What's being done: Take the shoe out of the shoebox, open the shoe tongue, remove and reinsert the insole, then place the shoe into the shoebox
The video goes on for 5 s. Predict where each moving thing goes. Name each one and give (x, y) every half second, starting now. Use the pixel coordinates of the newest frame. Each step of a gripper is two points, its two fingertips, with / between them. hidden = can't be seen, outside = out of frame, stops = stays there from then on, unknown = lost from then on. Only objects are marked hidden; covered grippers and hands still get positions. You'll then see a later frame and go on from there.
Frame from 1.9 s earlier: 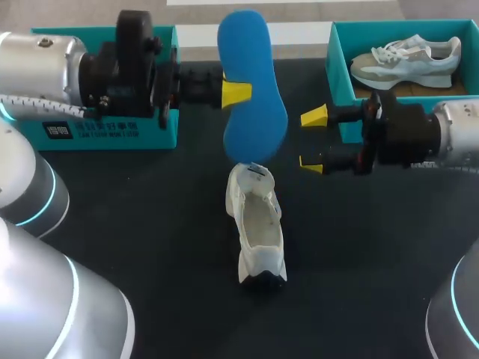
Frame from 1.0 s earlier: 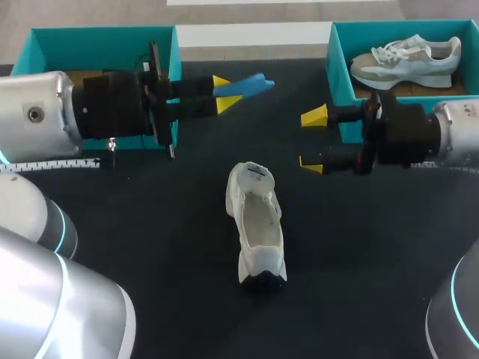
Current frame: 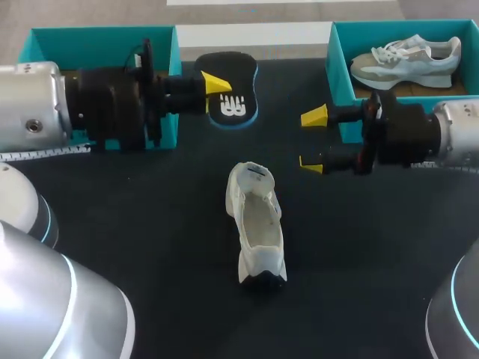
black and blue insole: (229, 90) (225, 112) (229, 142) (240, 156) (254, 158) (268, 159) (266, 156) (268, 158) (267, 163) (265, 167) (262, 168)
robot's left gripper: (229, 92)/(229, 94) (224, 114)/(224, 116) (227, 153)/(227, 155) (243, 167)/(242, 168) (263, 175)/(262, 177) (269, 170)/(268, 171) (268, 170)/(265, 178) (243, 152)/(231, 183) (245, 140)/(219, 169) (257, 141)/(216, 158) (263, 135)/(215, 150)
robot's right gripper: (301, 127)/(300, 163) (301, 127)/(300, 163) (301, 127)/(300, 163) (297, 129)/(297, 165) (277, 127)/(277, 153) (267, 138)/(267, 145) (265, 142)/(265, 143) (268, 145)/(267, 147) (267, 151)/(267, 152) (265, 155)/(265, 156) (262, 154)/(262, 156)

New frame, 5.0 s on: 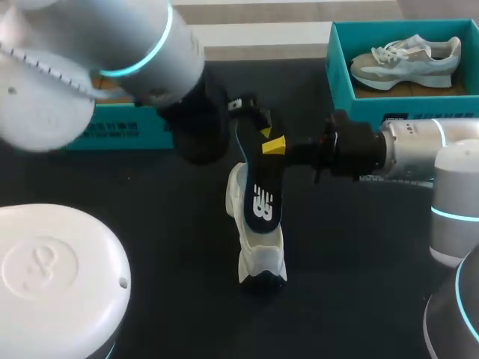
black and blue insole: (262, 168) (258, 168) (258, 168) (262, 167) (265, 168) (271, 166) (274, 166) (274, 168) (273, 170) (272, 171) (272, 174)
robot's left gripper: (263, 135)/(215, 150) (275, 131)/(224, 144) (283, 135)/(232, 141) (294, 135)/(243, 138) (293, 136)/(242, 141) (281, 139)/(229, 148) (258, 151)/(209, 163) (254, 148)/(210, 166) (248, 143)/(210, 166) (233, 132)/(207, 163) (223, 129)/(213, 158)
robot's right gripper: (262, 154)/(262, 156) (259, 155)/(258, 156) (258, 155)/(258, 156) (262, 154)/(262, 156) (264, 154)/(264, 156) (270, 152)/(270, 154) (275, 151)/(275, 152) (273, 155)/(273, 156) (272, 156)/(272, 158) stops

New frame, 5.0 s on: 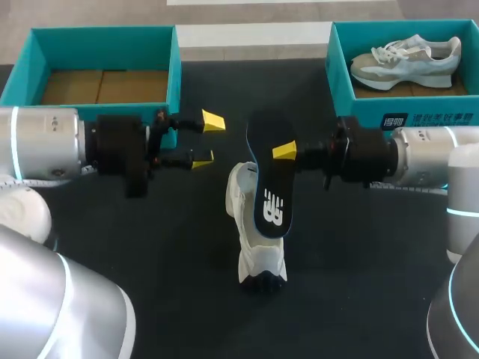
black and blue insole: (272, 174) (272, 177) (271, 181) (263, 185) (259, 185) (256, 184) (256, 184) (251, 188) (242, 196) (236, 201) (234, 205)
robot's left gripper: (223, 129)/(213, 158) (221, 130)/(224, 158) (233, 138)/(235, 167) (247, 140)/(246, 165) (257, 148)/(256, 162) (258, 152)/(258, 160) (259, 156)/(259, 159) (257, 163)/(256, 166) (244, 172)/(244, 175) (240, 173)/(240, 176) (242, 184)/(241, 188)
robot's right gripper: (272, 159)/(272, 161) (273, 162)/(272, 164) (272, 165)/(272, 167) (262, 170)/(262, 172) (258, 169)/(258, 170) (255, 170)/(255, 171) (255, 169)/(255, 170) (262, 165)/(262, 182) (281, 162)/(285, 194) (283, 162)/(288, 190) (279, 177)/(290, 181)

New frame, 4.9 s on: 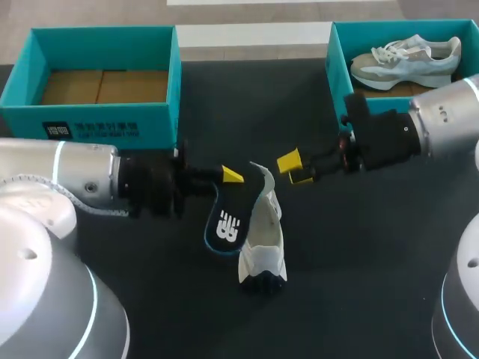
black and blue insole: (236, 205) (226, 204) (222, 216) (220, 223) (220, 223) (220, 223) (220, 223) (220, 223) (232, 240) (248, 247) (255, 249)
robot's left gripper: (242, 184)/(242, 187) (238, 190)/(237, 194) (234, 204)/(234, 208) (234, 211)/(234, 214) (234, 211)/(233, 214) (234, 211)/(234, 214) (234, 211)/(234, 214) (234, 211)/(234, 214) (244, 225)/(244, 228) (257, 234)/(257, 237) (265, 239)/(265, 242)
robot's right gripper: (279, 171)/(289, 181) (284, 192)/(293, 177) (292, 200)/(301, 170) (289, 211)/(298, 169) (298, 223)/(303, 180) (298, 230)/(299, 189) (292, 238)/(290, 198) (287, 237)/(284, 198) stops

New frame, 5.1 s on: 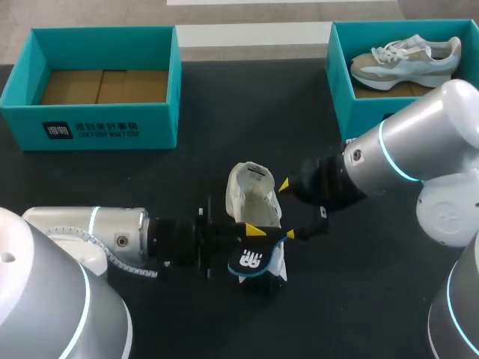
black and blue insole: (257, 249) (260, 246) (260, 236) (260, 231) (261, 227) (262, 225) (262, 224) (263, 222) (263, 223) (262, 221) (261, 219)
robot's left gripper: (265, 238)/(265, 241) (266, 239)/(266, 242) (264, 231)/(265, 233) (268, 225)/(268, 228) (266, 210)/(266, 229) (262, 216)/(262, 235) (258, 235)/(258, 238) (260, 223)/(260, 225) (259, 214)/(259, 229) (259, 233)/(259, 235) (253, 225)/(253, 227)

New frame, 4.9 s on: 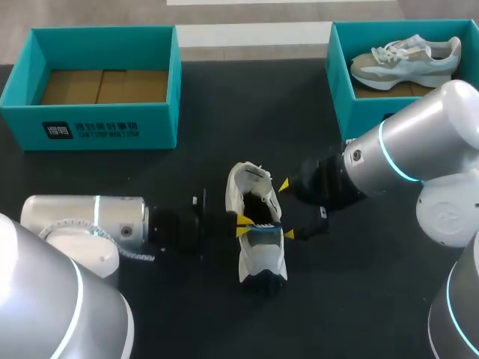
robot's left gripper: (252, 226)/(252, 228) (260, 216)/(259, 232) (262, 236)/(261, 238) (262, 226)/(261, 230) (264, 224)/(262, 236) (260, 239)/(260, 241) (256, 210)/(253, 238) (253, 191)/(245, 235) (250, 173)/(231, 213) (251, 166)/(219, 197) (251, 167)/(212, 190)
robot's right gripper: (287, 237)/(283, 198) (287, 237)/(283, 198) (287, 237)/(283, 198) (287, 237)/(283, 198) (287, 237)/(283, 198) (287, 237)/(283, 198) (287, 237)/(283, 198) (287, 237)/(283, 198) (287, 237)/(283, 198) (303, 235)/(298, 196) (336, 216)/(331, 178)

